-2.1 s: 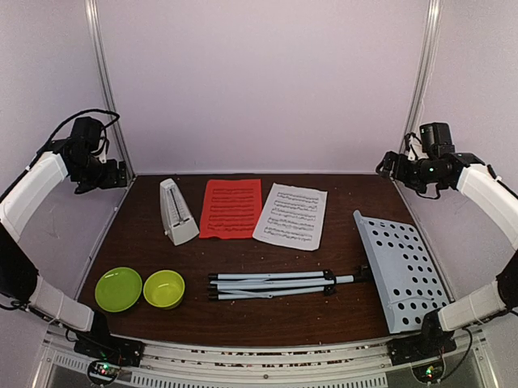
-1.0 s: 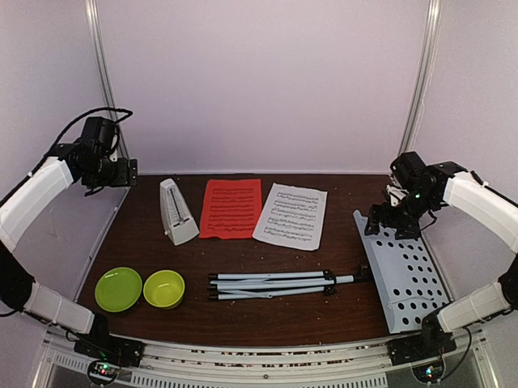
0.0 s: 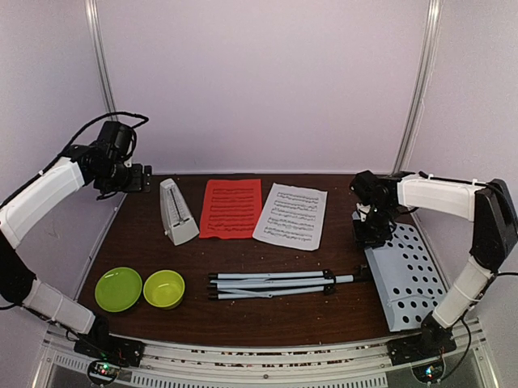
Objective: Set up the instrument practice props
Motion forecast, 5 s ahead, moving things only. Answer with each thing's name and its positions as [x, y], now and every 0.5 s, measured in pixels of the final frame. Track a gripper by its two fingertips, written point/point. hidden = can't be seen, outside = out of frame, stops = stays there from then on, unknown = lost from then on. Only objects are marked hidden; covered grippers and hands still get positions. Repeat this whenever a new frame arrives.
white perforated music stand: [364, 275] [364, 270] [372, 237] [383, 199] [377, 165] [365, 140] [354, 117] [343, 100] [333, 97] [334, 95] [338, 95]
robot's left gripper: [119, 185]/[150, 184] [127, 186]/[157, 186] [134, 180]/[165, 178] [140, 174]/[170, 168] [158, 158]/[190, 154] [207, 166]/[238, 179] [267, 196]/[291, 221] [280, 192]/[300, 212] [286, 195]/[297, 206] [286, 189]/[297, 197] [294, 188]/[300, 191]
robot's right gripper: [358, 249]/[366, 248] [362, 240]/[362, 240] [366, 203]/[366, 202] [373, 166]/[373, 166] [360, 141]/[361, 140] [350, 115]/[350, 115] [335, 103]/[335, 103] [308, 112]/[308, 111] [296, 117]/[296, 117] stops

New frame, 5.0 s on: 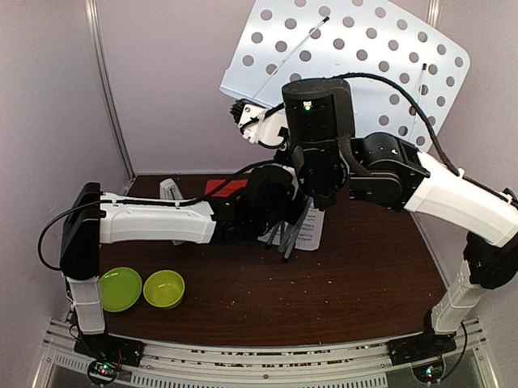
white perforated music stand: [338, 95] [338, 98] [343, 100] [319, 99] [308, 101] [308, 101] [310, 102] [311, 102] [309, 101] stops
robot's left gripper: [294, 188]/[300, 191] [295, 197]/[299, 199] [301, 203]/[304, 206] [292, 198]/[295, 200] [289, 198]/[292, 199] stops
robot's right gripper: [297, 114]/[297, 114] [292, 121]/[292, 121] [285, 135]/[302, 91] [278, 148]/[306, 91] [332, 202]/[364, 157] [344, 263]/[373, 236] [325, 237]/[344, 228] [305, 224]/[313, 216] [304, 220]/[311, 211] [293, 219]/[302, 212] [289, 221]/[297, 215]

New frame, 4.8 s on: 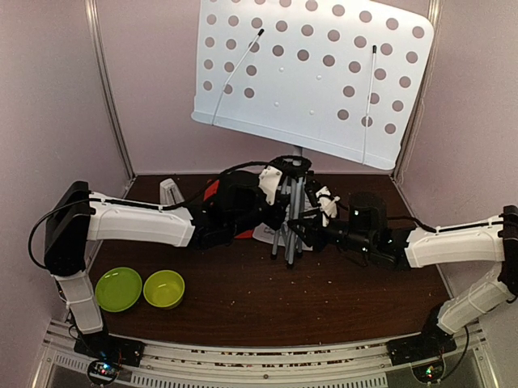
white perforated music stand: [308, 100] [308, 100] [307, 103] [289, 107] [280, 111] [314, 111] [336, 108] [344, 106] [349, 104] [342, 101] [347, 103]
white music sheet: [291, 216] [291, 216] [291, 216] [291, 216] [292, 216] [294, 217] [302, 216] [308, 216] stops
robot's left gripper: [286, 196]/[290, 198] [286, 196]/[290, 198] [284, 201]/[287, 203] [279, 215]/[282, 217] [278, 224]/[281, 227] [289, 228]/[291, 231] [304, 222]/[306, 225] [309, 218]/[311, 222] [315, 214]/[317, 218] [308, 209]/[310, 212] [312, 211]/[314, 214]
robot's right gripper: [289, 222]/[297, 216] [291, 217]/[296, 214] [297, 222]/[299, 221] [307, 239]/[310, 236] [322, 249]/[324, 246] [331, 254]/[333, 251] [344, 250]/[347, 248] [349, 246]/[352, 244] [354, 243]/[357, 241] [347, 237]/[350, 235] [353, 241]/[356, 239]

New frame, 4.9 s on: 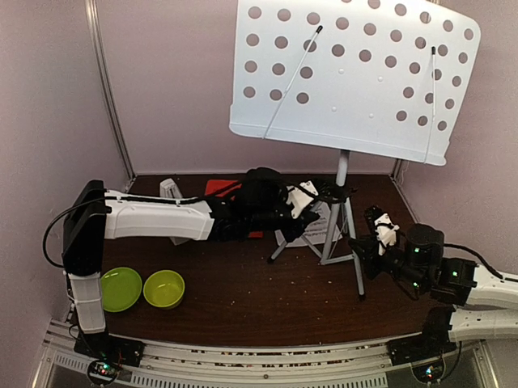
white perforated music stand: [346, 103] [350, 107] [347, 100] [345, 99] [336, 97] [325, 95] [323, 94] [322, 94] [322, 94] [334, 94] [325, 91]
robot's left gripper: [312, 210]/[314, 214] [313, 213]/[315, 216] [309, 205]/[311, 208] [307, 201]/[309, 206] [283, 190]/[293, 206] [270, 195]/[280, 211] [273, 197]/[279, 207] [261, 205]/[270, 219] [262, 198]/[272, 213] [273, 200]/[277, 206] [272, 209]/[273, 212]
robot's right gripper: [352, 240]/[355, 238] [354, 244]/[356, 242] [346, 237]/[349, 235] [342, 234]/[345, 232] [340, 233]/[354, 228] [328, 242]/[345, 234] [310, 235]/[321, 231] [315, 244]/[329, 237] [302, 253]/[315, 248] [304, 253]/[306, 252] [312, 256]/[315, 255]

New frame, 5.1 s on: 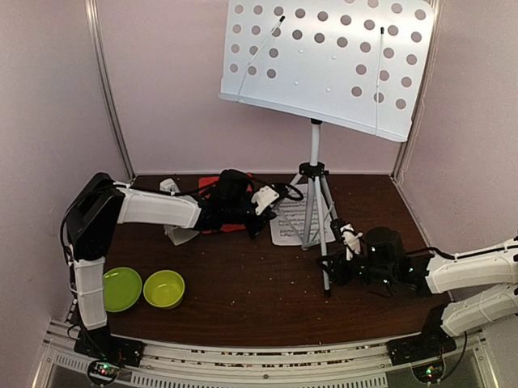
white perforated music stand: [322, 90] [328, 95] [331, 99] stops
red music sheet: [230, 203] [230, 203] [230, 203] [230, 203] [230, 203] [230, 203] [230, 203] [230, 203] [230, 203] [228, 207] [224, 214]
robot's left gripper: [271, 212]/[273, 215] [267, 213]/[272, 221] [238, 209]/[251, 224] [210, 206]/[224, 216] [197, 218]/[209, 230] [183, 227]/[195, 238] [212, 222]/[219, 238] [216, 226]/[219, 239] [218, 229]/[218, 229] [216, 236]/[216, 236] [213, 241]/[213, 241]
robot's right gripper: [319, 261]/[322, 260] [317, 265]/[319, 264] [310, 274]/[325, 267] [316, 265]/[338, 255] [316, 265]/[340, 254] [316, 264]/[340, 253] [317, 264]/[342, 253] [319, 264]/[344, 253] [320, 261]/[345, 251] [323, 258]/[347, 247] [316, 246]/[342, 237]

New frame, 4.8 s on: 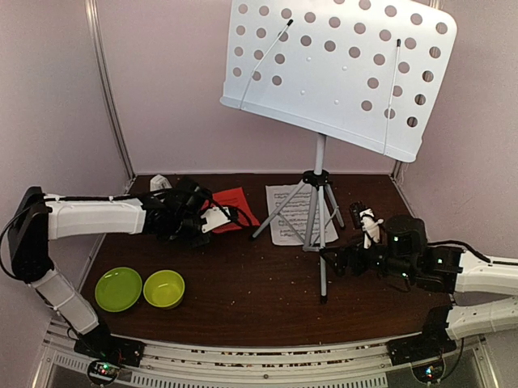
red music sheet: [225, 213] [222, 217] [222, 217] [222, 217] [222, 217] [232, 225] [252, 249] [269, 277] [279, 292] [284, 277] [289, 264]
robot's left gripper: [208, 231]/[208, 231] [224, 269]/[224, 269] [225, 255]/[234, 277] [234, 241]/[244, 260] [239, 235]/[248, 251] [236, 246]/[236, 246] [268, 287]/[268, 287] [283, 318]/[283, 318] [295, 328]/[295, 328] [266, 304]/[275, 333] [228, 292]/[244, 319]
robot's right gripper: [321, 252]/[346, 240] [320, 252]/[343, 246] [327, 257]/[347, 260] [339, 245]/[358, 254] [344, 245]/[363, 254] [347, 246]/[365, 256] [332, 259]/[351, 276] [310, 268]/[329, 287] [299, 280]/[314, 293] [299, 276]/[300, 276] [303, 260]/[303, 260]

